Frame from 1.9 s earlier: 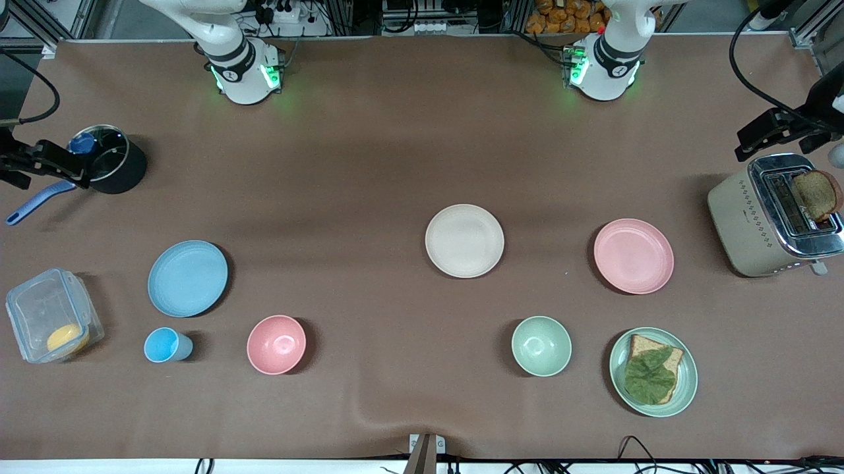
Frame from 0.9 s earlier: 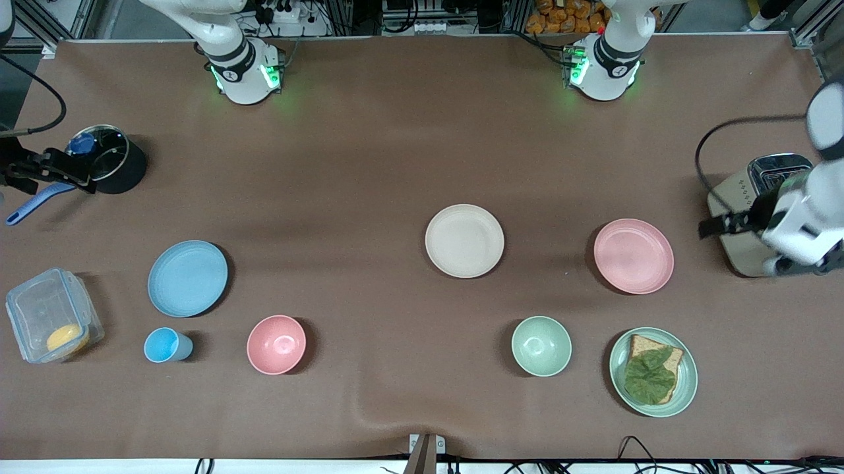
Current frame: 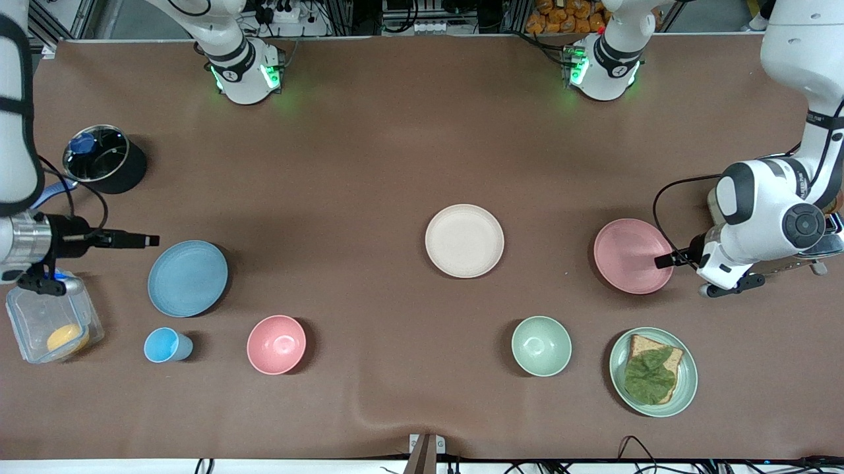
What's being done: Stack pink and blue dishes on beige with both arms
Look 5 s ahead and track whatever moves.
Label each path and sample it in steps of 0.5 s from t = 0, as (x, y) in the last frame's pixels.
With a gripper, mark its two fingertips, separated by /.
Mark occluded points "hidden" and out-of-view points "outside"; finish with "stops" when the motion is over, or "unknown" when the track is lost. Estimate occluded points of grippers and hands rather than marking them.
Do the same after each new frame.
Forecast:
pink plate: (633, 255) (633, 255) (633, 257) (630, 265) (627, 272) (613, 274) (582, 270) (559, 267) (536, 263) (516, 258) (498, 251)
blue plate: (187, 278) (187, 278) (187, 278) (187, 278) (187, 278) (187, 278) (188, 277) (189, 275) (190, 273) (201, 262) (220, 244)
robot's left gripper: (658, 266)/(691, 257) (653, 264)/(680, 257) (653, 264)/(673, 259) (660, 263)/(664, 262) (662, 264)/(664, 263) (661, 266)/(663, 265) (608, 260)/(610, 259) (581, 254)/(583, 254) (569, 251)/(570, 250) (566, 250)/(567, 250) (549, 242)/(551, 241)
robot's right gripper: (127, 236)/(157, 241) (150, 252)/(171, 251) (150, 286)/(178, 282) (117, 288)/(149, 286) (138, 289)/(168, 286) (138, 290)/(168, 288) (148, 291)/(163, 289) (154, 290)/(156, 289) (153, 289)/(155, 289) (156, 266)/(158, 266) (191, 250)/(192, 250)

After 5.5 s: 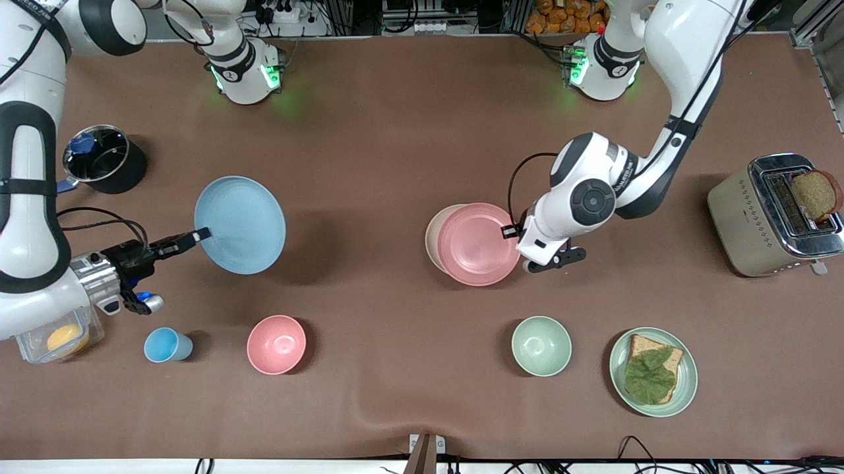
blue plate: (240, 225) (247, 231) (253, 247) (283, 272) (325, 259) (375, 246) (425, 233) (468, 224) (466, 237) stops
robot's left gripper: (516, 232)/(518, 232) (508, 230)/(510, 229) (504, 224)/(506, 224) (502, 225)/(504, 224) (500, 240)/(524, 232) (624, 236)/(667, 221) (711, 207)/(763, 194) (722, 203)/(773, 193) stops
robot's right gripper: (207, 229)/(208, 229) (220, 212)/(221, 212) (228, 231)/(229, 232) (255, 245)/(255, 247) (286, 236)/(287, 238) (315, 230)/(317, 231) (388, 214)/(390, 215) (430, 208)/(432, 208) (432, 220)/(434, 221) (432, 221)/(434, 222) (436, 213)/(438, 214)

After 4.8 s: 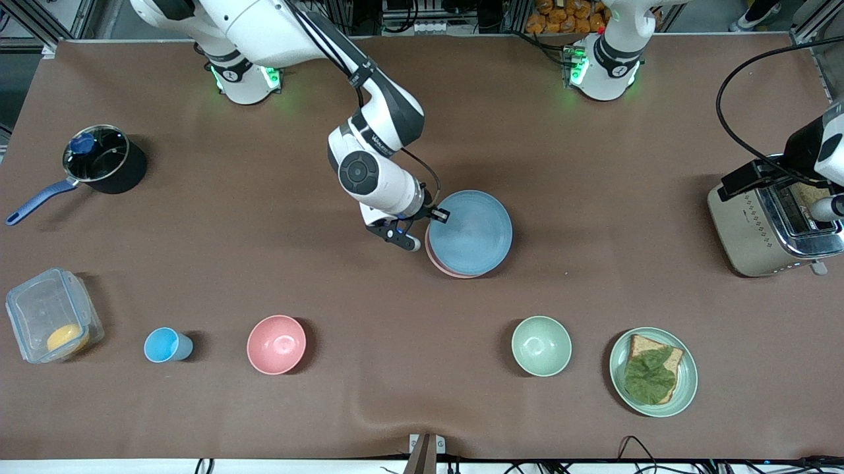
robot's left gripper: (725, 197)/(774, 187) (721, 197)/(771, 187) (720, 197)/(770, 188) (721, 198)/(770, 189) (719, 202)/(768, 192) (718, 204)/(767, 195) (718, 204)/(766, 195) (709, 204)/(758, 196) (698, 204)/(745, 198) (675, 200)/(724, 197) (672, 200)/(721, 197)
robot's right gripper: (436, 214)/(438, 215) (437, 212)/(439, 213) (437, 211)/(439, 211) (440, 210)/(442, 210) (437, 213)/(438, 213) (429, 211)/(444, 217) (408, 207)/(439, 221) (326, 215)/(363, 223) (215, 246)/(252, 240) (166, 223)/(209, 211) (101, 199)/(152, 188)

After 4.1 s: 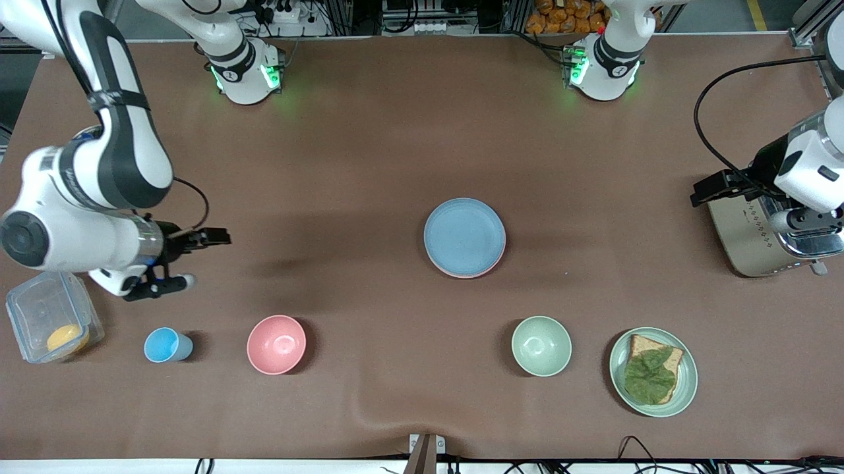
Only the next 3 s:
robot's left gripper: (696, 203)/(744, 197) (672, 199)/(721, 196) (676, 200)/(725, 197) (714, 201)/(762, 194) (719, 201)/(767, 193) stops
robot's right gripper: (192, 248)/(230, 239) (154, 208)/(199, 196) (87, 194)/(138, 184) (50, 185)/(104, 178) (46, 179)/(101, 177) (50, 170)/(105, 168) (62, 177)/(116, 175)

